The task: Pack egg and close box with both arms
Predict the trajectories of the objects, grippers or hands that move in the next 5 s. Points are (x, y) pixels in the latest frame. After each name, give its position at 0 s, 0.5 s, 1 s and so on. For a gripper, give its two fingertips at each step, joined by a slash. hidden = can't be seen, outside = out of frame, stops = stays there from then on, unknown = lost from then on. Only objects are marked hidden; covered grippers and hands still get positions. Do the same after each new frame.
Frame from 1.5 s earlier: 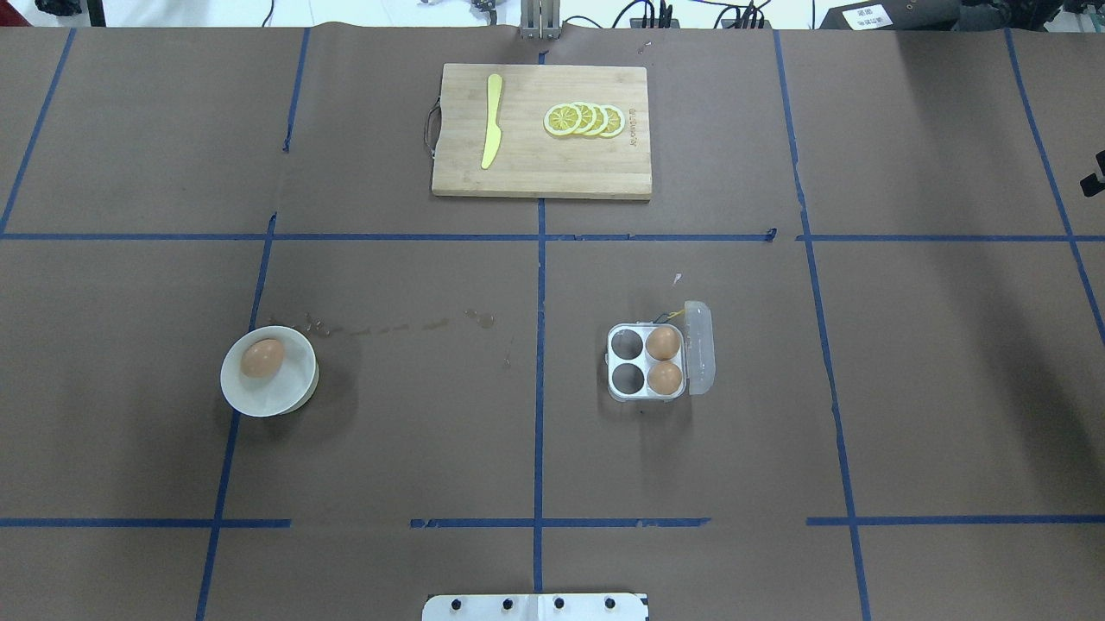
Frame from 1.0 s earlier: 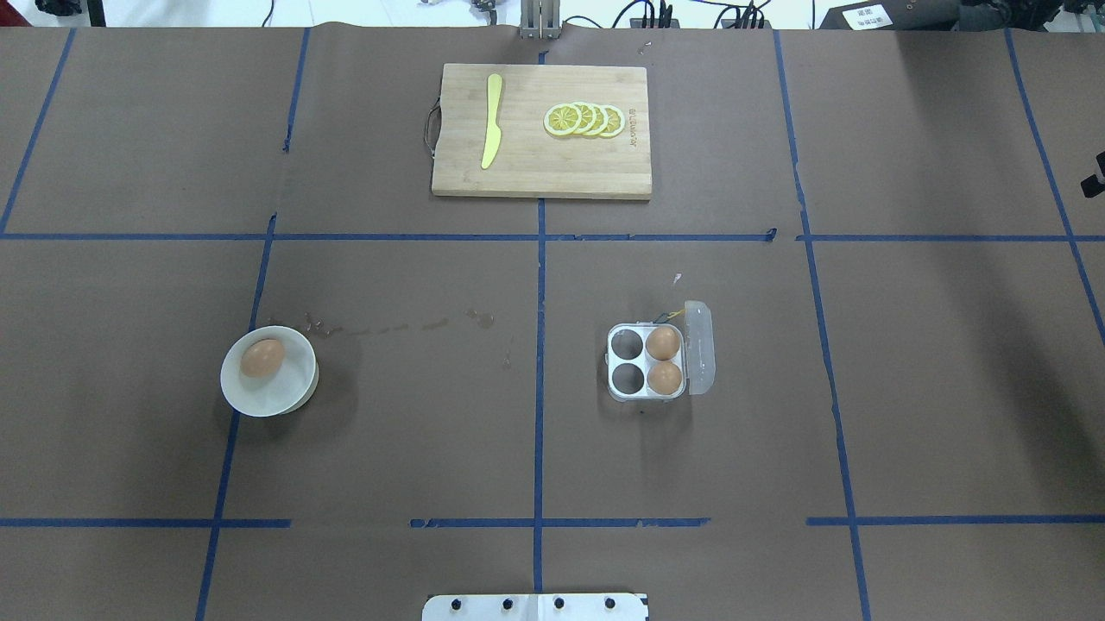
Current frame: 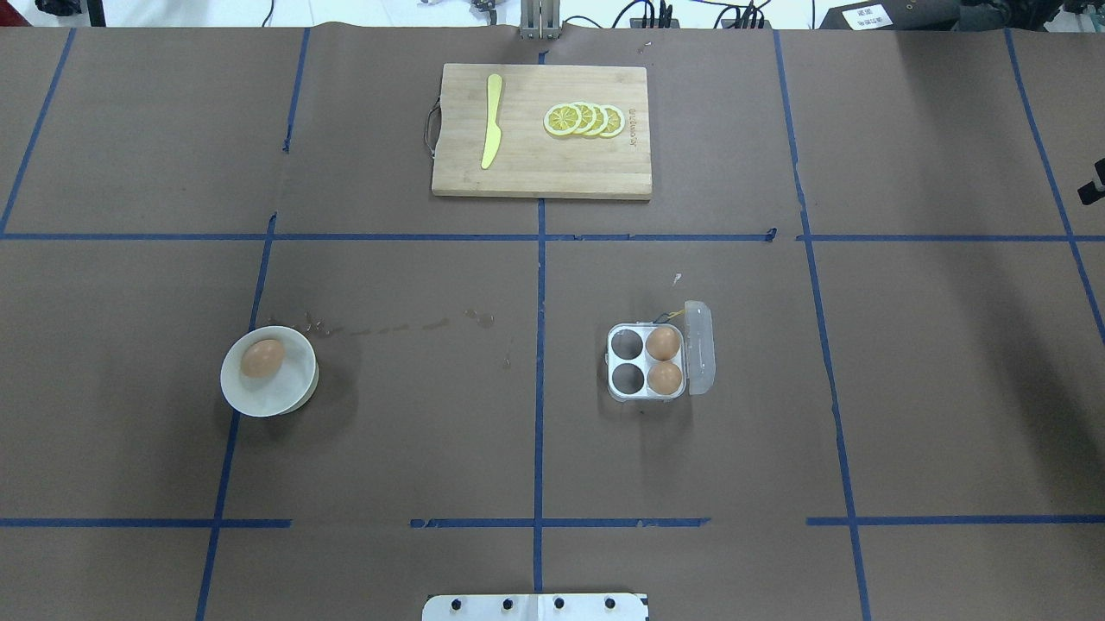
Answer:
robot's left gripper: outside outside/(19, 220) (113, 252)/(168, 277) (207, 301)/(261, 334) (236, 337)/(283, 370) (260, 344)/(301, 374) (258, 342)/(292, 370) stops
robot's right gripper: (1083, 198)/outside (1063, 206)/outside (1047, 214)/outside (1034, 224)/(1089, 216) (1030, 228)/(1084, 220) (1027, 232)/(1081, 224) stops

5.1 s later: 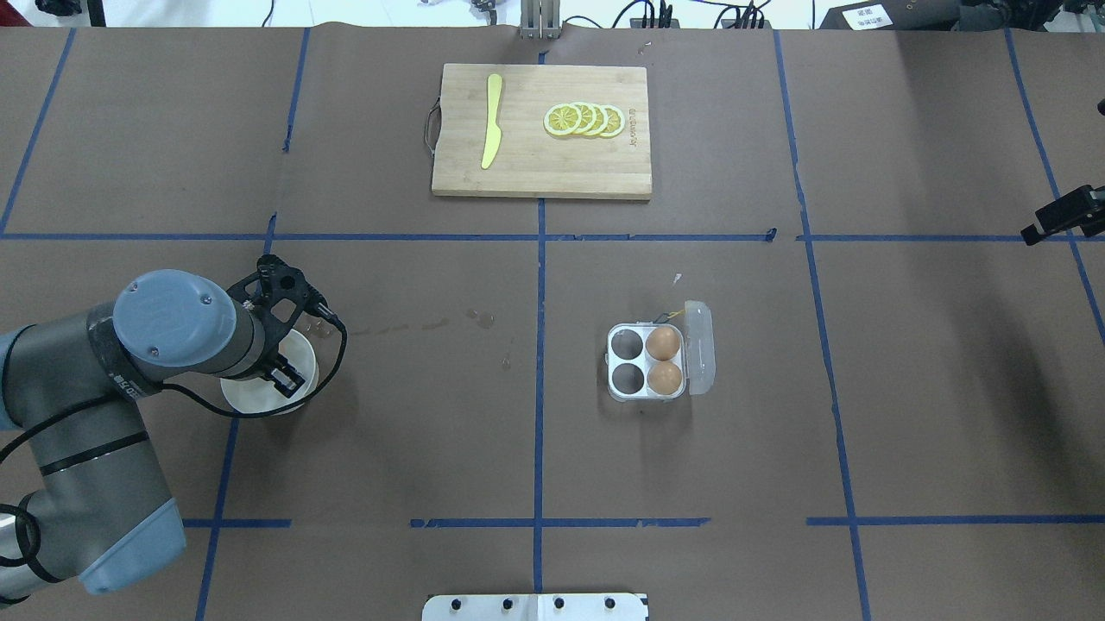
brown egg: hidden hidden hidden hidden hidden (313, 337) (411, 358) (518, 373) (602, 377) (620, 371) (627, 372)
robot's left gripper: (255, 346)/(288, 375) (254, 347)/(287, 375) (255, 350)/(286, 378) (258, 353)/(283, 375) (246, 341)/(273, 362) (287, 317)/(315, 338) (393, 335)/(425, 345) (513, 382)/(545, 377) (590, 372)/(623, 363) (606, 367)/(638, 359) (612, 368)/(644, 361)

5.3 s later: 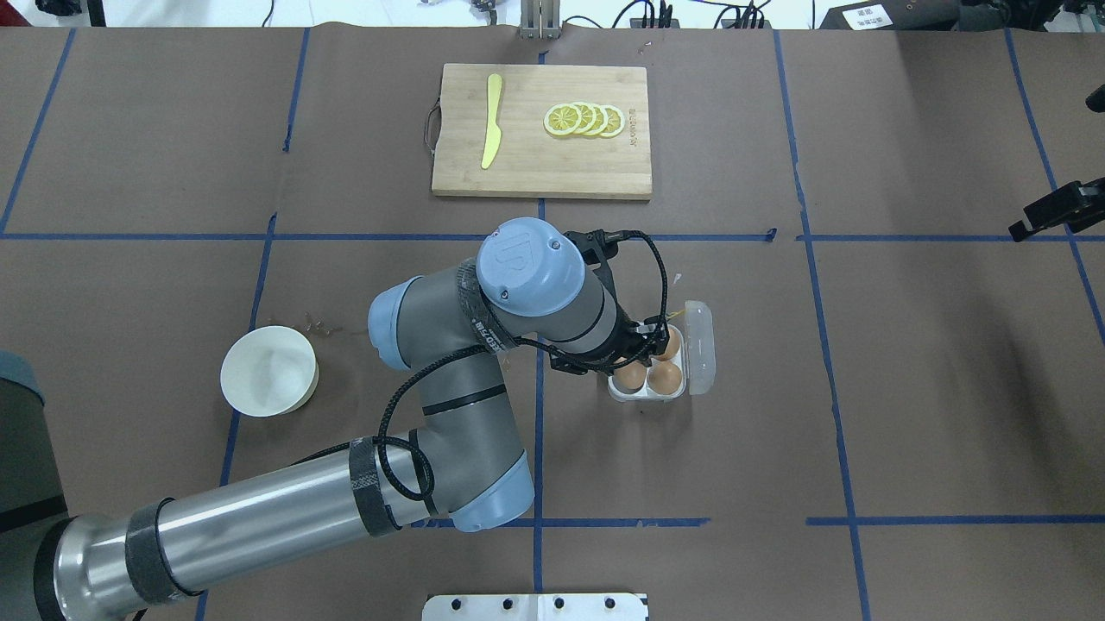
robot's left gripper: (612, 370)/(645, 363) (606, 370)/(649, 362) (606, 369)/(651, 361) (550, 343)/(593, 338) (406, 262)/(451, 265) (254, 185)/(298, 195) (214, 177)/(257, 190) (205, 171)/(248, 185) (116, 159)/(159, 180) outside/(41, 164) outside
robot's right gripper: (1015, 235)/(1069, 226) (1015, 235)/(1069, 226) (1012, 236)/(1065, 227) (942, 242)/(997, 239) (819, 288)/(850, 291) (761, 318)/(761, 318) (691, 333)/(691, 333) (677, 316)/(677, 316) (770, 260)/(770, 260) (901, 224)/(907, 225) (1023, 195)/(1080, 188)

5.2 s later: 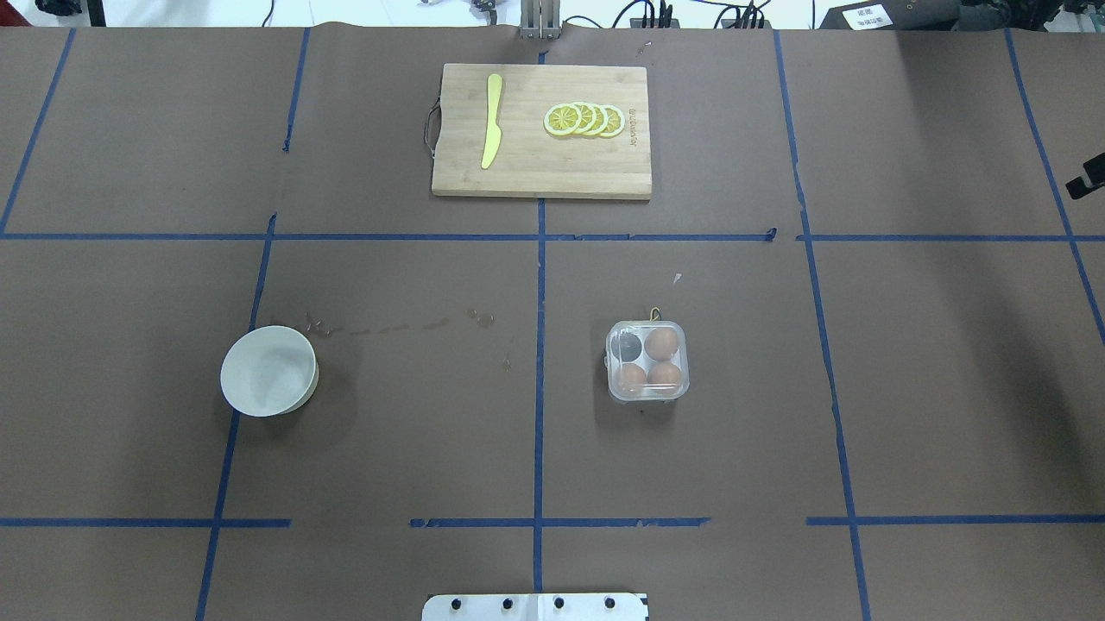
robot's right gripper: (1074, 194)/outside outside outside outside outside outside outside stops

